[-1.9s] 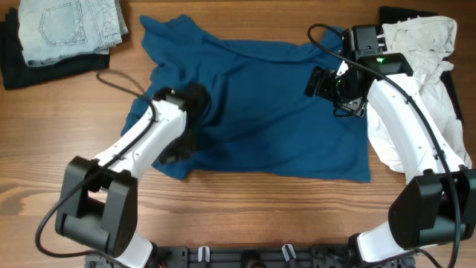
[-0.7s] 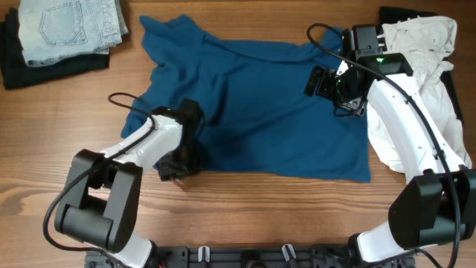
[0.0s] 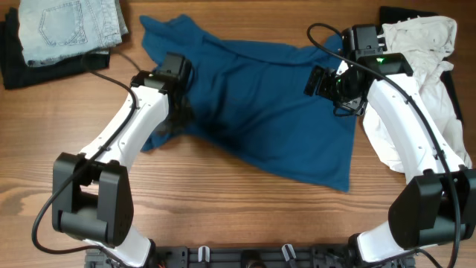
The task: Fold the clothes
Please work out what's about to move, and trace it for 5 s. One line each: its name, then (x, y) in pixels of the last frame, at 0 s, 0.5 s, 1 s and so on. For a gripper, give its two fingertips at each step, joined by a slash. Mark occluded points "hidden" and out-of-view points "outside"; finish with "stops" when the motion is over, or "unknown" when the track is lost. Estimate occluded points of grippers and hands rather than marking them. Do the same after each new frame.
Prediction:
blue t-shirt: (253, 100) (253, 98) (253, 98) (253, 98) (253, 98) (252, 98) (252, 98) (252, 98) (251, 98) (235, 120) (227, 142)
robot's left gripper: (173, 121)/(173, 121) (158, 118)/(192, 108) (149, 149)/(183, 135) (145, 137)/(167, 120) (154, 140)/(170, 126) (151, 143)/(168, 128) (151, 142)/(169, 127) (151, 142)/(168, 127) (157, 144)/(157, 144) (139, 190)/(139, 190) (126, 204)/(127, 204)
robot's right gripper: (307, 89)/(340, 103) (307, 92)/(340, 106) (307, 95)/(341, 109) (307, 92)/(340, 106) (310, 105)/(342, 119) (315, 146)/(346, 167) (316, 166)/(341, 191) (314, 170)/(334, 193) (330, 179)/(330, 179) (347, 165)/(347, 165) (385, 155)/(385, 156)

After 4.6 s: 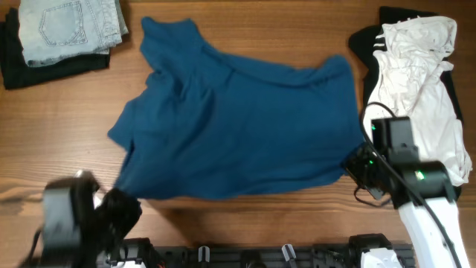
blue t-shirt: (231, 125) (226, 147) (229, 147) stops
robot's left gripper: (135, 200)/(136, 200) (126, 200)/(126, 199) (128, 189)/(128, 189) (134, 187)/(135, 187) (139, 165)/(140, 164) (126, 158)/(149, 135) (141, 93)/(163, 77) (140, 55)/(162, 47) (145, 61)/(159, 57) (154, 63)/(155, 63) (154, 63)/(155, 63)
robot's right gripper: (352, 167)/(353, 167) (381, 155)/(381, 155) (371, 153)/(371, 153) (365, 165)/(366, 166) (356, 158)/(358, 159) (336, 127)/(367, 150) (324, 100)/(355, 116) (322, 103)/(353, 116) (322, 109)/(353, 123) (319, 103)/(349, 119) (340, 105)/(363, 123)

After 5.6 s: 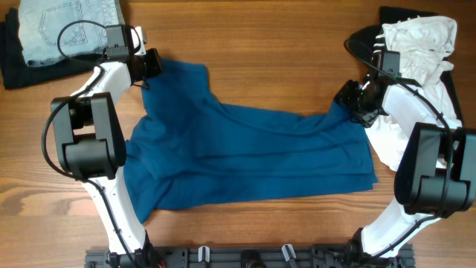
blue t-shirt: (228, 150) (228, 147) (226, 98) (226, 105) (227, 113) (227, 120) (225, 123) (225, 123) (225, 123) (225, 123) (216, 126)
robot's left gripper: (155, 63)/(155, 63) (153, 53)/(153, 53) outside (137, 42)/(137, 42) (138, 60)/(138, 60) (123, 101)/(123, 101) (99, 116)/(107, 111) (103, 112)/(104, 111) (163, 94)/(163, 94) (153, 118)/(153, 118) (131, 117)/(131, 117)
robot's right gripper: (336, 100)/(355, 116) (347, 101)/(347, 101) (367, 69)/(367, 69) (365, 80)/(365, 80) (363, 93)/(363, 93) (368, 93)/(368, 94) (366, 90)/(375, 99) (352, 78)/(378, 98) (318, 88)/(318, 88) (314, 107)/(314, 108) (322, 98)/(322, 98)

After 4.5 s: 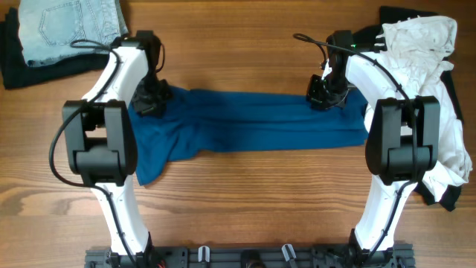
blue t-shirt: (225, 123) (216, 126) (191, 129) (189, 130) (189, 130) (189, 130) (189, 130) (189, 130) (189, 130) (198, 130) (211, 131)
robot's left gripper: (155, 116)/(156, 116) (132, 117)/(132, 117) (92, 109)/(106, 99) (81, 105)/(111, 79) stops
robot's right gripper: (313, 107)/(313, 107) (322, 99)/(322, 99) (328, 62)/(357, 71) (340, 92)/(366, 105) (309, 95)/(327, 103) (324, 119)/(328, 120) (334, 121)/(360, 133) (321, 110)/(341, 122) (303, 119)/(317, 128) (335, 127)/(336, 128) (326, 112)/(327, 112)

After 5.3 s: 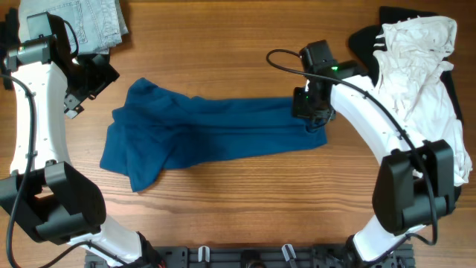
blue t-shirt: (203, 132) (201, 132) (201, 132) (201, 132) (200, 132) (199, 132) (199, 132) (199, 132) (203, 131) (227, 130) (229, 130)
robot's right gripper: (302, 114)/(303, 114) (281, 121)/(289, 122) (271, 113)/(297, 115) (300, 108)/(300, 108) (284, 127)/(284, 127) (261, 123)/(271, 124) (303, 84)/(337, 94) (292, 113)/(314, 122) (293, 122)/(294, 122) (334, 118)/(335, 119) (317, 112)/(319, 112)

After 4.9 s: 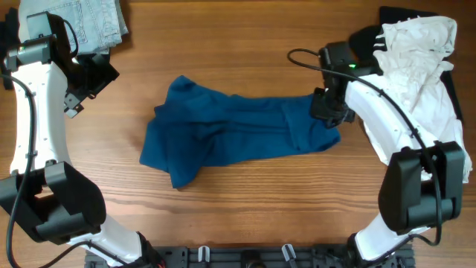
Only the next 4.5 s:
blue t-shirt: (231, 130) (222, 130) (218, 130) (218, 129) (218, 128) (218, 129) (217, 129) (218, 129) (218, 129) (223, 128)
robot's right gripper: (324, 115)/(326, 115) (282, 114)/(286, 114) (254, 116)/(281, 116) (304, 89)/(304, 89) (271, 107)/(271, 107) (273, 96)/(275, 97) (259, 112)/(259, 112) (278, 98)/(283, 99) (272, 109)/(276, 109) (280, 97)/(295, 100)

